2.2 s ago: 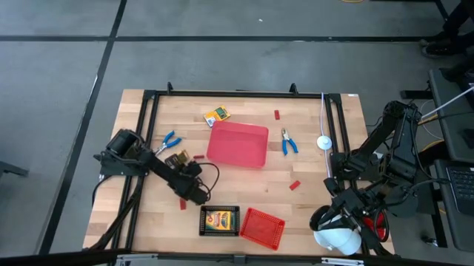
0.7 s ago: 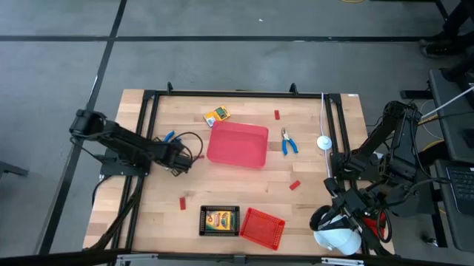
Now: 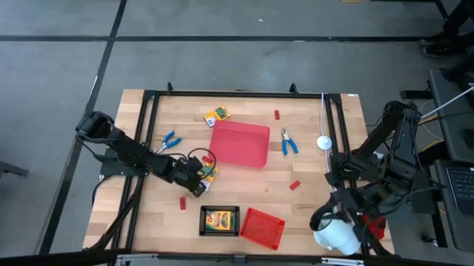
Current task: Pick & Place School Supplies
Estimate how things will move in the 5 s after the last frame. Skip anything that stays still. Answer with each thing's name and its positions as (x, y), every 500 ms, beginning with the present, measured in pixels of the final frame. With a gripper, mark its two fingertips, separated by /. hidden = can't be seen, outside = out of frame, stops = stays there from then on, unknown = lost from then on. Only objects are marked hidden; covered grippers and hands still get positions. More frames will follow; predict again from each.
yellow crayon box: (208, 178) (220, 183) (224, 180) (223, 180) (216, 183) stops
robot's left gripper: (199, 179)/(199, 179) (213, 184)/(213, 184) (219, 181)/(219, 181) (214, 182)/(214, 182) (208, 182)/(208, 182) (208, 175)/(208, 175) stops
robot's right gripper: (317, 219)/(315, 215) (294, 203)/(294, 199) (268, 210)/(267, 206) (259, 192)/(259, 189) (259, 193)/(258, 190) (260, 198)/(260, 195) stops

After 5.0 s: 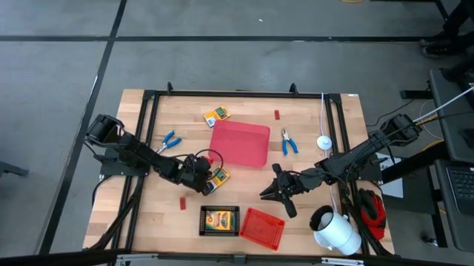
yellow crayon box: (217, 181) (218, 181) (218, 182) (218, 183) (219, 183) (220, 182) (217, 179) (210, 174) (215, 177) (220, 180) (222, 181)

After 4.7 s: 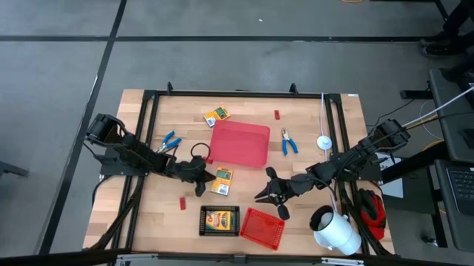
robot's right gripper: (255, 201)/(255, 198) (255, 201)/(255, 197) (255, 201)/(254, 198) (255, 203)/(254, 199) (256, 205)/(255, 202) (255, 202)/(254, 198) (243, 199)/(242, 196) (229, 196)/(229, 187) (228, 195)/(228, 184) (230, 194)/(230, 183) (231, 192)/(231, 181)

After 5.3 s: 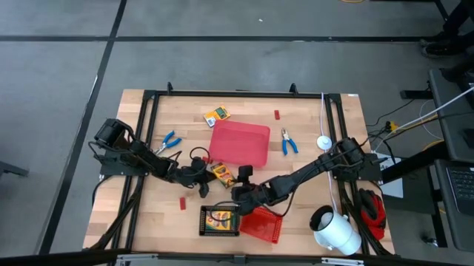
yellow crayon box: (224, 175) (224, 175) (224, 174) (225, 174) (225, 174) (225, 174) (225, 174) (224, 191) (224, 208) (222, 218) (220, 220)
robot's left gripper: (219, 177)/(219, 177) (220, 177)/(220, 177) (221, 175)/(221, 175) (222, 174)/(222, 174) (222, 175)/(222, 175) (222, 175)/(222, 175) (223, 177)/(223, 177) (219, 194)/(219, 194) (206, 197)/(206, 197) (204, 187)/(204, 187) (204, 186)/(204, 186)
robot's right gripper: (232, 191)/(232, 180) (229, 192)/(229, 181) (230, 193)/(230, 181) (229, 191)/(229, 180) (228, 188)/(229, 177) (229, 187)/(230, 176) (229, 182)/(230, 175) (231, 179)/(231, 177) (234, 191)/(234, 189) (232, 224)/(232, 221) (228, 219)/(228, 216)

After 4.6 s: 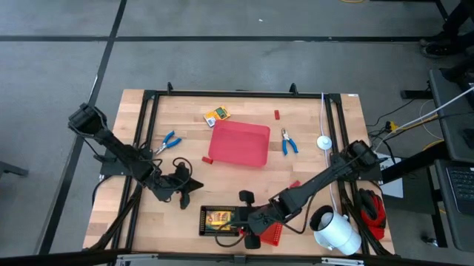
yellow crayon box: (217, 116) (217, 116) (217, 116) (217, 116) (217, 116) (217, 116) (217, 116) (218, 115) (207, 123) (198, 138) (193, 160)
robot's left gripper: (204, 186)/(204, 186) (204, 187)/(204, 187) (203, 180)/(203, 180) (201, 140)/(201, 140) (198, 101)/(199, 102) (204, 108)/(205, 108) (211, 115)/(211, 115) (210, 122)/(210, 122) (199, 130)/(199, 130) (188, 144)/(188, 144) (181, 160)/(181, 161)
robot's right gripper: (231, 225)/(231, 223) (229, 219)/(228, 216) (227, 214)/(227, 205) (245, 193)/(246, 185) (246, 171)/(248, 162) (243, 169)/(244, 160) (243, 171)/(244, 162) (245, 179)/(246, 170) (249, 187)/(250, 178) (255, 195)/(255, 186) (257, 200)/(257, 193)

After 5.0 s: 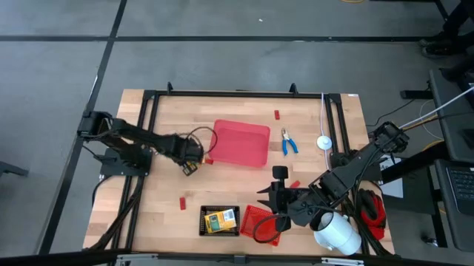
yellow crayon box: (193, 160) (197, 171) (199, 174) (203, 177) stops
robot's left gripper: (181, 160)/(181, 161) (185, 174)/(185, 175) (188, 178)/(189, 178) (195, 182)/(195, 182) (196, 185)/(196, 185) (191, 185)/(191, 185) (196, 181)/(197, 182) (192, 173)/(193, 174) (188, 173)/(188, 173) (188, 171)/(188, 172) (191, 174)/(191, 174)
robot's right gripper: (257, 200)/(257, 193) (251, 209)/(251, 202) (241, 199)/(240, 194) (239, 190)/(240, 187) (235, 191)/(237, 189) (233, 188)/(232, 181) (233, 187)/(231, 181) (231, 200)/(230, 194) (234, 208)/(232, 202) stops

